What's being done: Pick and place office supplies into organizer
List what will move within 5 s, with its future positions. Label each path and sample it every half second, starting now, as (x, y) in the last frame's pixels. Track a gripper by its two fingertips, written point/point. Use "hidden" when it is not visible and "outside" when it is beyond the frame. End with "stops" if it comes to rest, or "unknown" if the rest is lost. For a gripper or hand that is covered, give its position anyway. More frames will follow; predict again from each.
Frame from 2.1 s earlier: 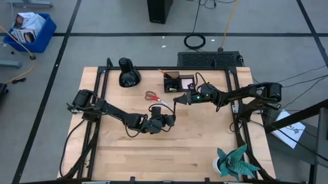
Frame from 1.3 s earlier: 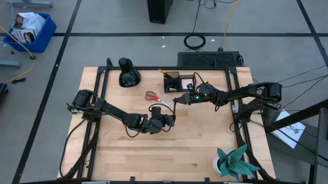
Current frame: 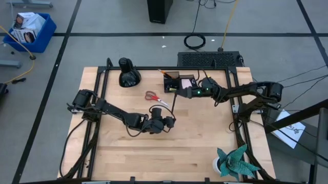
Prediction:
black pen: (174, 103) (175, 96) (175, 84) (175, 71) (174, 71) (173, 74) (172, 76) stops
robot's left gripper: (172, 119)/(176, 119) (169, 125)/(177, 125) (170, 126)/(177, 127) (170, 127)/(177, 127) (170, 128)/(177, 128) (170, 128)/(176, 128) (170, 128)/(177, 128) (175, 115)/(181, 115) (164, 91)/(169, 97) (146, 98)/(153, 105) (148, 99)/(155, 104)
robot's right gripper: (174, 93)/(174, 93) (177, 86)/(177, 86) (182, 74)/(182, 73) (176, 64)/(177, 63) (175, 65)/(175, 64) (173, 66)/(175, 64) (172, 67)/(175, 63) (179, 75)/(181, 69) (186, 88)/(187, 81) (186, 87)/(188, 82) (185, 91)/(187, 86)

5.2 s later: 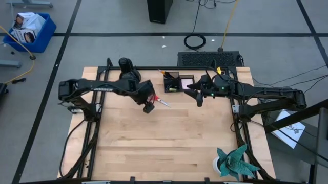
robot's left gripper: (147, 102)/(152, 108) (147, 101)/(150, 110) (150, 98)/(151, 107) (147, 96)/(147, 105) (147, 96)/(147, 104) (147, 98)/(147, 105) (149, 95)/(149, 102) (147, 97)/(146, 103) (149, 99)/(149, 105) (148, 98)/(148, 105) (148, 101)/(147, 107)

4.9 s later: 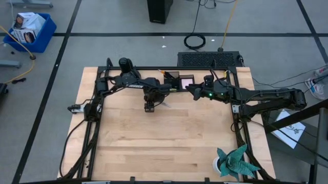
red-handled scissors: (156, 99) (158, 104) (161, 102) (161, 100) (166, 106) (166, 108) stops
robot's left gripper: (147, 101)/(147, 107) (148, 104)/(148, 105) (151, 102)/(151, 102) (152, 100)/(152, 100) (156, 104)/(156, 105) (157, 108)/(157, 108) (157, 108)/(157, 109) (159, 108)/(158, 109) (159, 109)/(159, 110) (161, 109)/(161, 110) (158, 107)/(157, 110)
robot's right gripper: (186, 86)/(189, 85) (186, 87)/(189, 85) (185, 88)/(188, 87) (186, 93)/(188, 95) (183, 92)/(186, 95) (172, 94)/(173, 97) (166, 96)/(167, 99) (165, 98)/(166, 100) (165, 102)/(166, 104) (163, 104)/(164, 105) (162, 104)/(162, 104)

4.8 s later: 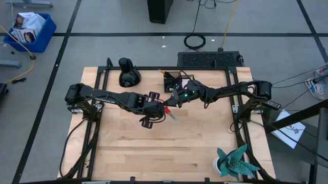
red-handled scissors: (167, 109) (167, 108) (165, 105) (163, 91) (170, 66) (175, 59) (175, 61) (173, 66) (168, 70) stops
robot's left gripper: (159, 109)/(158, 110) (156, 105)/(156, 110) (151, 95)/(153, 105) (135, 82)/(141, 90) (131, 80)/(139, 86) (131, 80)/(139, 87) (132, 81)/(139, 88) (132, 81)/(139, 89) (132, 81)/(139, 88) (139, 83)/(146, 91) (171, 93)/(172, 101)
robot's right gripper: (162, 105)/(162, 105) (162, 103)/(162, 104) (163, 99)/(163, 99) (163, 86)/(164, 86) (171, 63)/(172, 62) (177, 55)/(177, 55) (174, 58)/(175, 58) (173, 62)/(174, 62) (170, 68)/(172, 66) (167, 70)/(170, 68) (174, 96)/(175, 91)

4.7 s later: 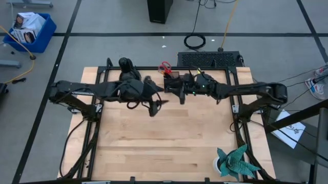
robot's left gripper: (164, 88)/(167, 99) (167, 95)/(166, 102) (153, 93)/(154, 102) (142, 99)/(141, 108) (138, 101)/(136, 111) (133, 102)/(132, 111) (130, 105)/(127, 115) stops
robot's right gripper: (167, 87)/(168, 83) (184, 101)/(184, 97) (197, 107)/(196, 102) (199, 108)/(199, 103) (202, 107)/(202, 102) (205, 107)/(204, 102) (207, 107)/(206, 101) (208, 106)/(207, 101) (205, 111)/(204, 106) stops

